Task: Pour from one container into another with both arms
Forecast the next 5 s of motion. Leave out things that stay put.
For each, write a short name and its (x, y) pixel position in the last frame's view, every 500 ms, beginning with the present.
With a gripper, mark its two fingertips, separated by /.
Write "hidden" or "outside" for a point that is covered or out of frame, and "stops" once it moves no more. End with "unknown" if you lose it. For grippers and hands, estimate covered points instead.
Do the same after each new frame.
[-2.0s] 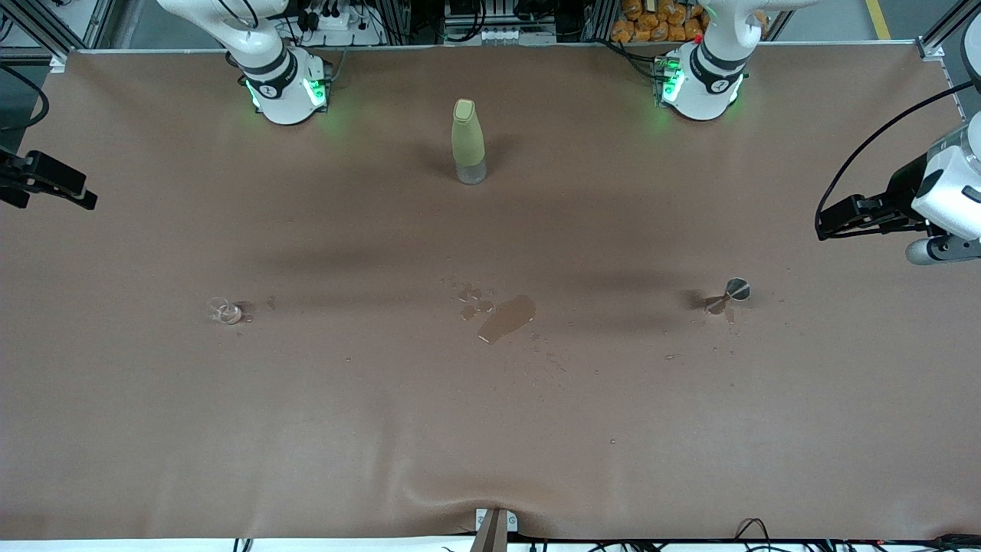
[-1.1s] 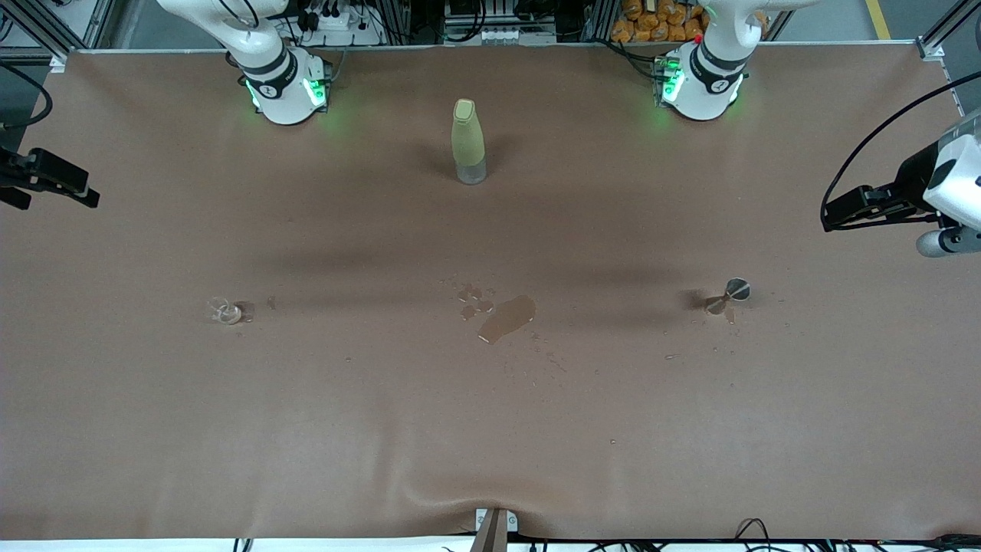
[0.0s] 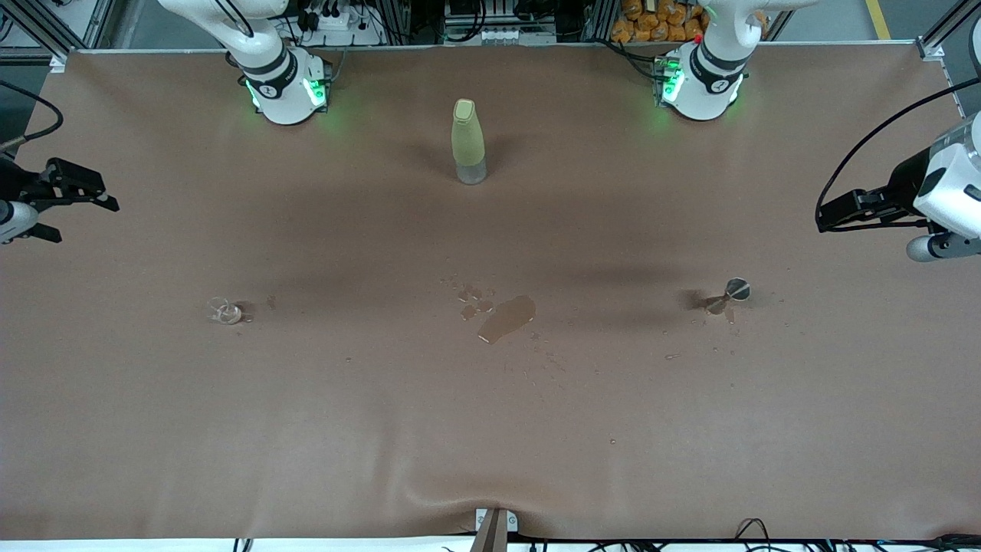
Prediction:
small clear glass cup: (227, 311) (227, 311) (227, 311) (227, 311) (227, 311) (227, 311) (227, 311) (227, 311) (227, 311) (227, 311) (241, 329)
robot's left gripper: (821, 227)/(878, 219) (820, 227)/(877, 218) (822, 227)/(878, 219) (855, 226)/(912, 221) (876, 248)/(919, 256) (814, 277)/(840, 303) (788, 279)/(797, 321) (760, 274)/(762, 317) (740, 277)/(743, 318) (725, 283)/(728, 320) (718, 287)/(721, 318)
robot's right gripper: (61, 235)/(115, 207) (75, 250)/(117, 213) (94, 278)/(119, 231) (120, 311)/(133, 261) (148, 330)/(159, 286) (183, 325)/(192, 284) (211, 328)/(221, 290) (224, 331)/(234, 293) (226, 327)/(234, 298) (228, 323)/(233, 303) (242, 339)/(248, 318)

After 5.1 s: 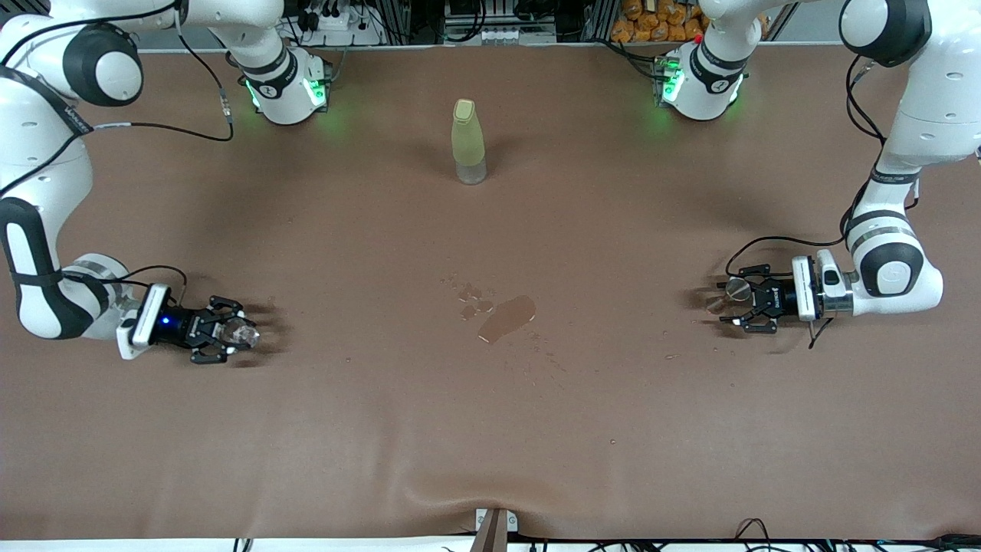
small clear glass cup: (244, 333) (271, 351) (300, 349) (328, 321) (386, 296) (444, 272) (426, 278) (405, 286) (385, 293) (407, 280) (426, 266)
metal jigger: (728, 296) (728, 297) (729, 301) (731, 308) (716, 315) (701, 322) (639, 316) (575, 310) (510, 304) (471, 295) (439, 289)
robot's left gripper: (718, 287)/(721, 318) (717, 291)/(720, 318) (717, 300)/(719, 312) (725, 309)/(726, 318) (713, 316)/(715, 325) (690, 321)/(691, 331) (662, 326)/(664, 335) (576, 324)/(578, 334) (500, 305)/(501, 314) (452, 286)/(454, 296) (429, 288)/(431, 297)
robot's right gripper: (249, 346)/(255, 325) (281, 366)/(286, 342) (309, 370)/(314, 344) (342, 338)/(349, 312) (377, 321)/(385, 297) (461, 290)/(468, 266) (479, 287)/(487, 263) (451, 306)/(461, 284) (400, 311)/(408, 287) (424, 292)/(428, 266) (447, 281)/(450, 255)

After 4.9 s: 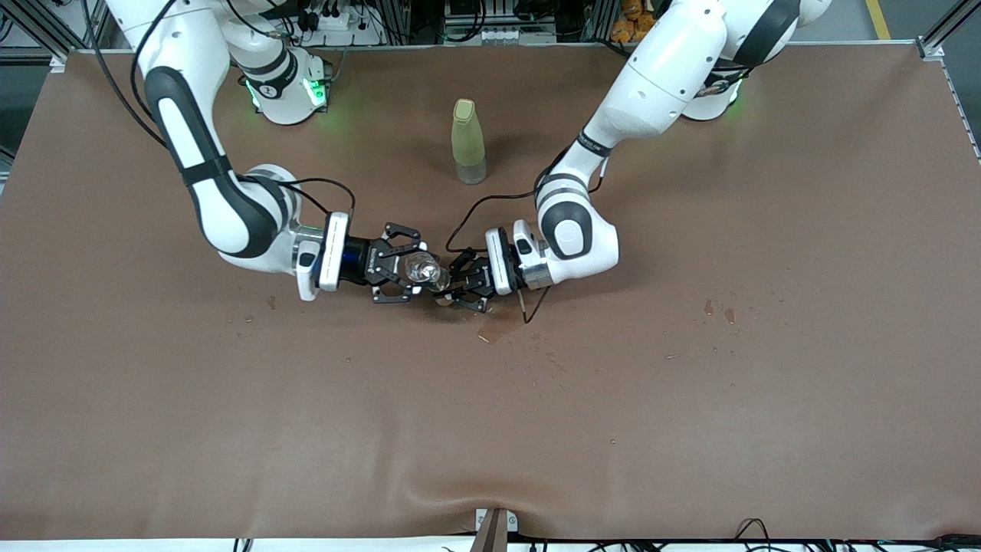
small clear glass cup: (425, 270) (430, 251) (433, 246) (433, 248) (434, 250) (435, 253) stops
robot's right gripper: (441, 284)/(445, 259) (450, 267)/(454, 242) (449, 261)/(453, 236) (448, 261)/(452, 237) (451, 262)/(455, 240) (452, 266)/(456, 245) (453, 268)/(456, 249) (454, 268)/(457, 252) stops

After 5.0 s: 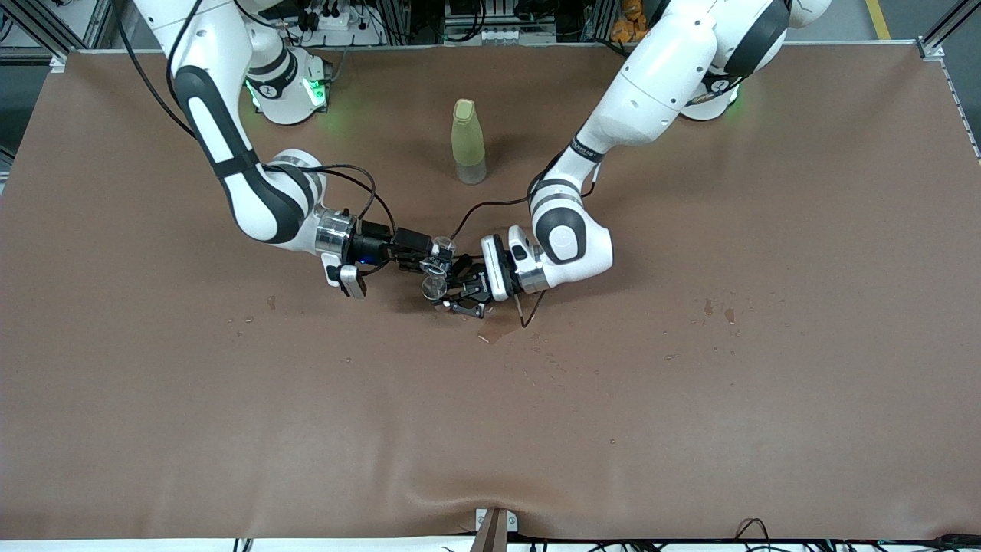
small clear glass cup: (440, 258) (441, 258) (441, 259) (440, 260) (414, 273) (327, 296) (264, 301) (237, 301) (219, 305) stops
metal jigger: (435, 294) (435, 294) (435, 294) (438, 293) (457, 296) (529, 293) (640, 277) (704, 270) (734, 273) stops
robot's left gripper: (430, 293)/(432, 302) (430, 293)/(432, 302) (431, 293)/(433, 302) (433, 292)/(435, 301) (446, 296)/(449, 305) (516, 296)/(519, 305) (633, 275)/(635, 284) (713, 264)/(715, 273) (727, 272)/(729, 281) (727, 265)/(732, 287) (753, 260)/(759, 300)
robot's right gripper: (456, 267)/(457, 258) (458, 266)/(458, 262) (458, 267)/(457, 265) (457, 267)/(456, 268) (442, 275)/(442, 274) (344, 309)/(348, 293) (270, 314)/(276, 292) (247, 319)/(252, 298) (217, 317)/(223, 297) (221, 322)/(230, 294) (186, 334)/(197, 294)

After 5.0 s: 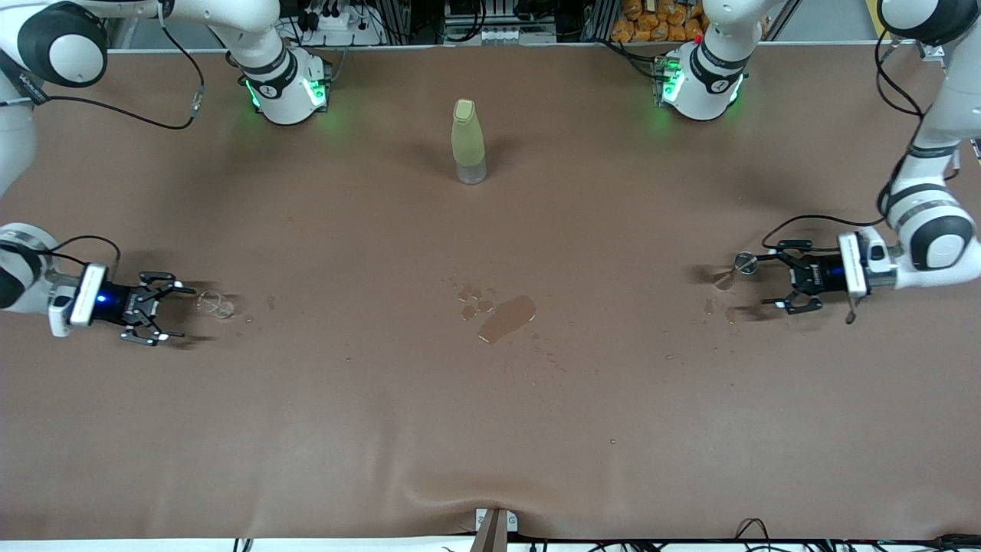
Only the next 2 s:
robot's left gripper: (757, 261)/(763, 301) (836, 266)/(849, 309) (850, 279)/(883, 306) (800, 286)/(846, 287) (789, 277)/(844, 276)
robot's right gripper: (182, 333)/(193, 293) (151, 327)/(158, 284) (115, 331)/(126, 281) (114, 305)/(138, 256) (84, 249)/(132, 213)

